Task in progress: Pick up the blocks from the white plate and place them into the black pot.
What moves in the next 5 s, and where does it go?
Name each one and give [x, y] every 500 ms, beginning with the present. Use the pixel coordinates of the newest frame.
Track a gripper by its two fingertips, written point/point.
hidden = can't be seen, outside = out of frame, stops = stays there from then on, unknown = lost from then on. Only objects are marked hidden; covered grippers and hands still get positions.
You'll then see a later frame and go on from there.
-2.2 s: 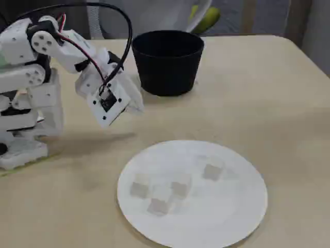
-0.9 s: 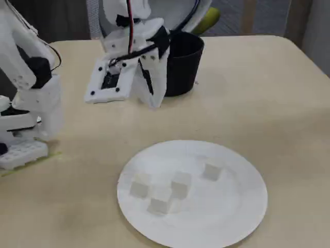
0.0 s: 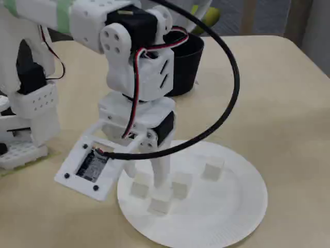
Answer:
white cube block: [160, 200] [160, 200] [163, 201] [179, 192] hidden hidden hidden hidden hidden hidden hidden
white cube block: [180, 185] [180, 185] hidden hidden hidden [180, 185] [180, 185] [180, 185] [180, 185] [180, 185] [184, 179]
gripper: [133, 178]/[154, 187] [150, 197]/[186, 208] [159, 198]/[192, 206] [163, 205]/[175, 209] [230, 84]/[242, 78] [190, 18]/[196, 9] [184, 28]/[192, 14] [183, 52]/[183, 52] [159, 124]/[159, 124] [158, 166]/[173, 170] [168, 178]/[209, 186]

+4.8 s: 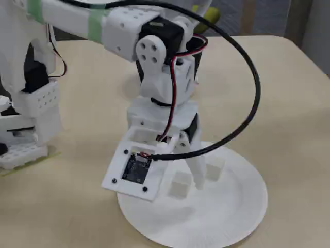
white cube block: [180, 185] [190, 169] [199, 153] [208, 103] hidden hidden hidden hidden hidden hidden hidden
gripper: [160, 180]/[198, 189] [170, 176]/[207, 183] [177, 184]/[189, 187] [207, 92]/[219, 87] [180, 22]/[184, 13] [171, 39]/[184, 15] [166, 61]/[166, 61] [139, 125]/[139, 125] [126, 161]/[128, 161] [128, 173]/[165, 177] [128, 179]/[170, 187]

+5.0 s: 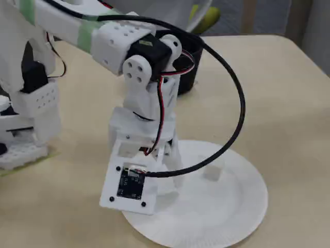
white cube block: hidden hidden [209, 81] hidden [183, 59] hidden hidden hidden hidden hidden hidden
gripper: [128, 179]/[170, 187] [136, 182]/[148, 185] [209, 91]/[220, 85] [177, 8]/outside [175, 33]/[184, 19] [177, 54]/[177, 54] [183, 97]/[183, 97] [201, 135]/[201, 135] [197, 139]/[220, 143] [189, 152]/[224, 162] [193, 164]/[224, 172]

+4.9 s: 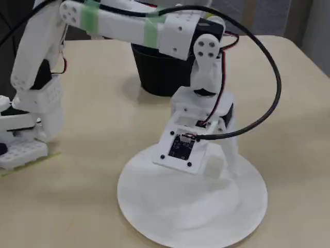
white cube block: [213, 169] [206, 165] [266, 85] hidden hidden hidden hidden hidden hidden hidden hidden
gripper: [192, 162]/[229, 172] [201, 167]/[212, 171] [262, 93]/[274, 86] [193, 15]/[199, 6] [177, 37]/[186, 24] [175, 36]/[175, 35] [174, 51]/[174, 51] [142, 111]/[142, 111] [138, 120]/[138, 120] stops

